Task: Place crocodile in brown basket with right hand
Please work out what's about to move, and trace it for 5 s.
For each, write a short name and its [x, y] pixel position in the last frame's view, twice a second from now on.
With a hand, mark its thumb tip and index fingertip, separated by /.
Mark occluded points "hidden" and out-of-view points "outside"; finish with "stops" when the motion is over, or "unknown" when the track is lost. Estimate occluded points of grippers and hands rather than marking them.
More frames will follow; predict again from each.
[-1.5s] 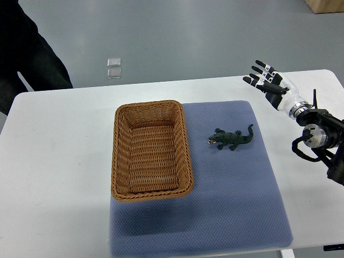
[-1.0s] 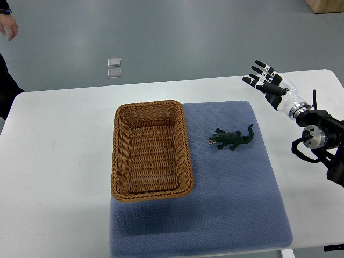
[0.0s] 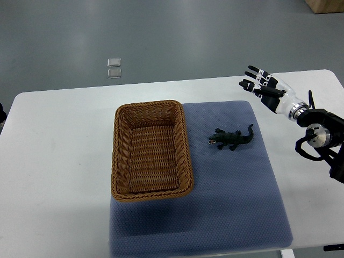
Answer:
toy crocodile: [231, 139] [231, 139] [231, 139] [231, 139] [231, 139] [231, 139] [231, 139] [232, 139] [232, 137] [231, 128] [227, 113]
white and black robot hand: [253, 90]/[240, 83] [255, 91]/[242, 84] [254, 93]/[239, 87] [248, 117]/[223, 102] [242, 141]/[207, 118] [246, 146]/[212, 125] [246, 147]/[212, 127] [246, 146]/[216, 130] [244, 141]/[218, 131] [239, 132]/[221, 125] [235, 117]/[217, 110]

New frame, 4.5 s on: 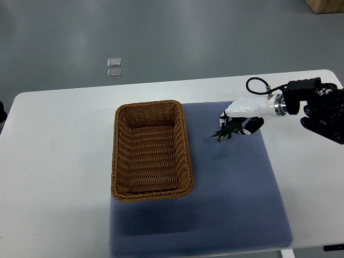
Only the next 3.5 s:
toy crocodile: [231, 128] [227, 113] [207, 98] [162, 111] [138, 146] [133, 165] [137, 166] [137, 166]
white and black robot hand: [239, 132]/[221, 125] [235, 117]/[217, 110] [217, 103]/[199, 95] [173, 112]/[152, 106] [152, 143]/[125, 137] [159, 144]/[119, 126] [169, 110]/[141, 80] [204, 72]/[211, 39]

